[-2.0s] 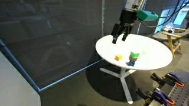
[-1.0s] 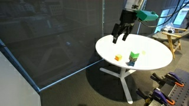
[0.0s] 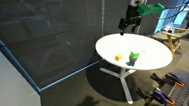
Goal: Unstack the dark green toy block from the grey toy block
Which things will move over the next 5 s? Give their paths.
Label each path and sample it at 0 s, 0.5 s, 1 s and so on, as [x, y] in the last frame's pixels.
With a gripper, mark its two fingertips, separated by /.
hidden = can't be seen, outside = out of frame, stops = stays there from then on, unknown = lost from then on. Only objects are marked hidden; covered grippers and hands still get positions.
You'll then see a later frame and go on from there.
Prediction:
gripper: [132, 33]/[122, 35] [135, 28]/[124, 30] [137, 29]/[126, 30] [141, 30]/[129, 31] [138, 34]/[127, 34] [137, 38]/[126, 38] [137, 39]/[126, 39] [137, 40]/[127, 40] [140, 40]/[129, 40] [141, 43]/[131, 43] [143, 45]/[132, 46]

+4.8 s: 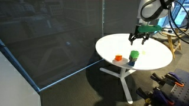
dark green toy block: [135, 54] [135, 54] [135, 54] [135, 54] [135, 54] [135, 54] [135, 54] [135, 54] [135, 52] [138, 48] [143, 46]
gripper: [142, 45]/[132, 45] [143, 47]/[133, 47] [141, 49]/[132, 50] [141, 51]/[132, 52] [141, 51]/[132, 52] [141, 52]/[132, 53] [141, 53]/[132, 54] [139, 54]/[133, 54] [138, 52]/[133, 53] [142, 48]/[136, 49] [148, 46]/[142, 46]

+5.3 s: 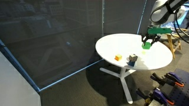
dark green toy block: [146, 46] [147, 47] [146, 50] [145, 52] [144, 55] [141, 60] stops
gripper: [151, 46]/[144, 46] [151, 48]/[145, 47] [150, 51]/[144, 51] [149, 53]/[143, 53] [148, 54]/[142, 54] [150, 54]/[140, 53] [149, 52]/[139, 51] [149, 47]/[139, 47] [148, 44]/[138, 44] [145, 43]/[135, 44] [141, 43]/[131, 45]

